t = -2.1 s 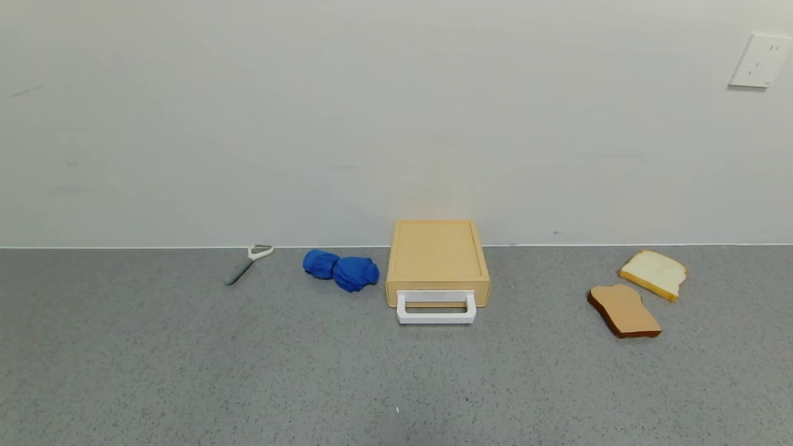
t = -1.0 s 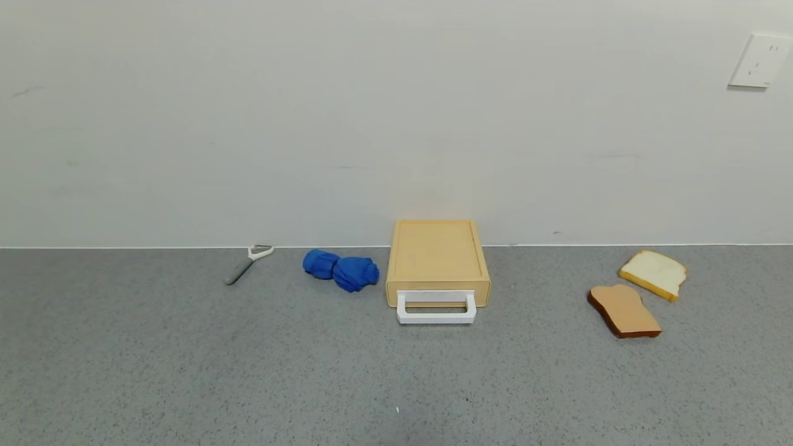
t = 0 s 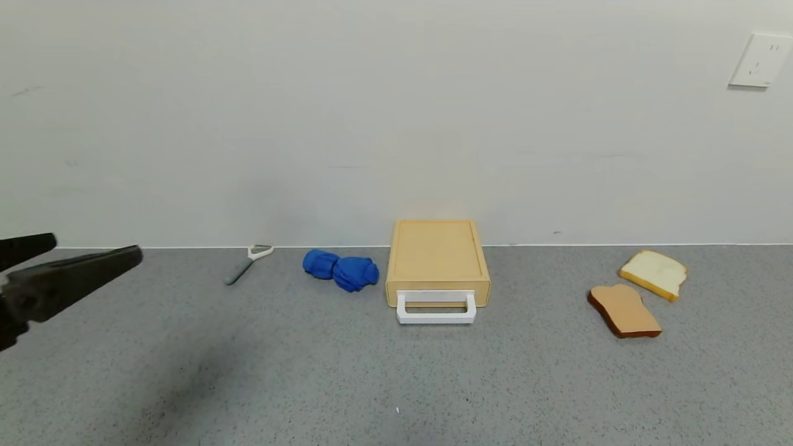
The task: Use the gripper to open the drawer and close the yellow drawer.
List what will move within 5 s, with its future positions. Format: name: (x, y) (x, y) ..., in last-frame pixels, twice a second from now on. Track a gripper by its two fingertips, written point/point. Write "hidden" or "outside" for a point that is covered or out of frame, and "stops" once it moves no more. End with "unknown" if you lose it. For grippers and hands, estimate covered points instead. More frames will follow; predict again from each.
robot's left gripper: (74, 247)/(152, 260) (240, 248)/(298, 264) (336, 276)/(377, 294) (397, 295)/(399, 296) (428, 291)/(431, 292) (440, 300)/(443, 301) (444, 301)/(446, 302) (439, 307)/(441, 308) (435, 306)/(438, 307) (434, 310)/(436, 310) (433, 321)/(435, 322)

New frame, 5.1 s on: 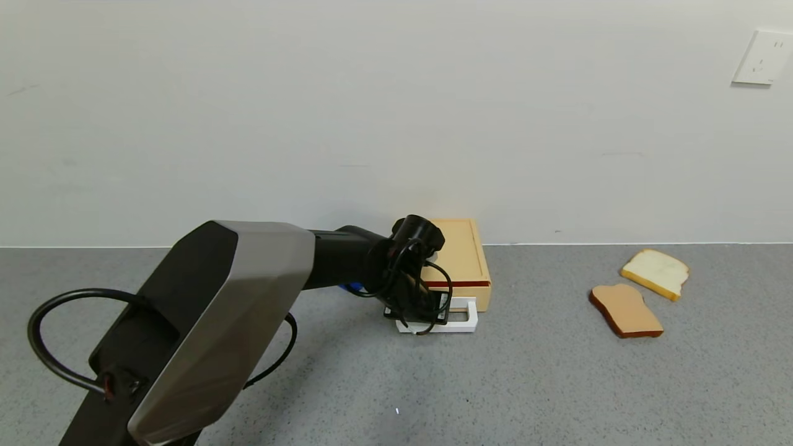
yellow drawer with white handle: (439, 279) (439, 286) (439, 295) (440, 305) (440, 316) (441, 328) (442, 339) (443, 347) stops
robot's left gripper: (433, 324)/(436, 325) (431, 333)/(434, 334) (430, 346)/(433, 346) (430, 360)/(433, 360) (427, 377)/(430, 377) (432, 394)/(436, 395) (429, 409)/(432, 409) (432, 411)/(435, 411) (437, 388)/(441, 388) (402, 343)/(406, 344) (357, 299)/(360, 300)

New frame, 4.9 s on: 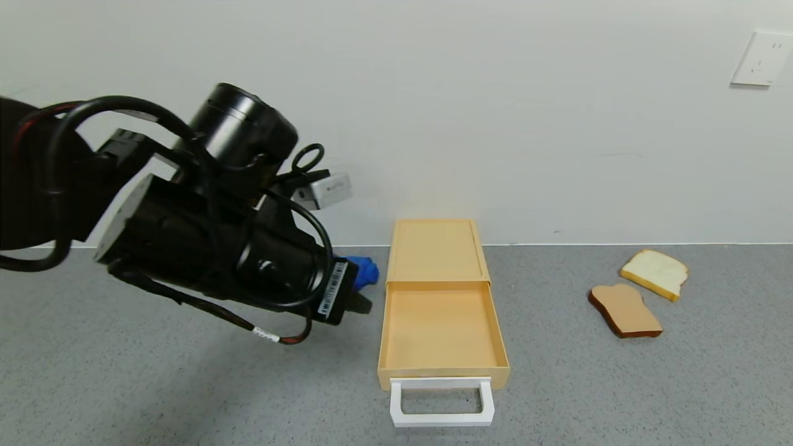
robot's left gripper: (369, 313)/(372, 314) (339, 277)/(342, 278) (334, 281)/(337, 282) (349, 289)/(352, 289) (377, 319)/(381, 319) (415, 349)/(419, 349) (430, 372)/(434, 372) (438, 386)/(441, 386) (441, 393)/(445, 393) (440, 390)/(444, 390) (439, 381)/(443, 381)

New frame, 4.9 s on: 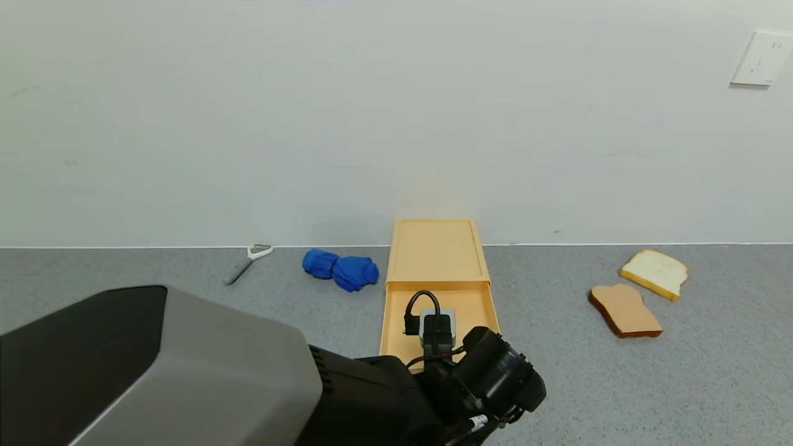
yellow drawer with white handle: (444, 348) (442, 340) (441, 327) (441, 316) (440, 306) (439, 296) (438, 287) (438, 278) stops
robot's left gripper: (439, 382)/(443, 382) (438, 366)/(441, 366) (438, 353)/(441, 353) (436, 341)/(439, 341) (434, 330)/(437, 330) (431, 317)/(434, 317) (431, 304)/(434, 304) (426, 292)/(429, 292) (424, 289)/(427, 289) (426, 289)/(429, 289) (426, 279)/(429, 279)

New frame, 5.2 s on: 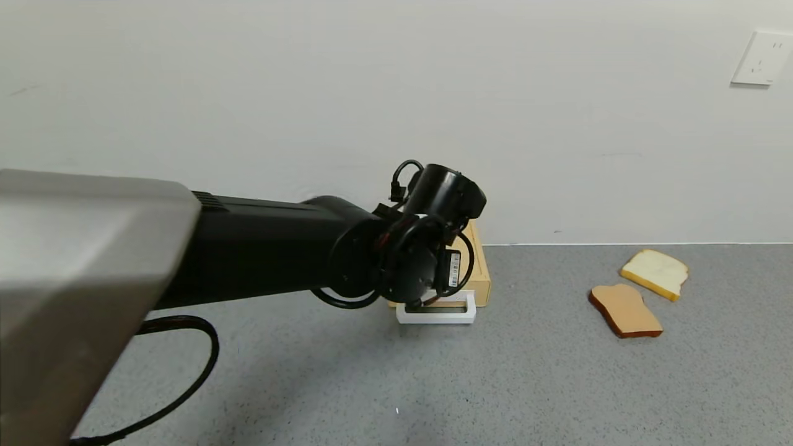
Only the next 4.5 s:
robot's left gripper: (423, 268)/(426, 269) (400, 239)/(403, 239) (329, 244)/(349, 247) (266, 250)/(308, 262) (154, 266)/(211, 287) outside/(70, 319) outside outside outside outside

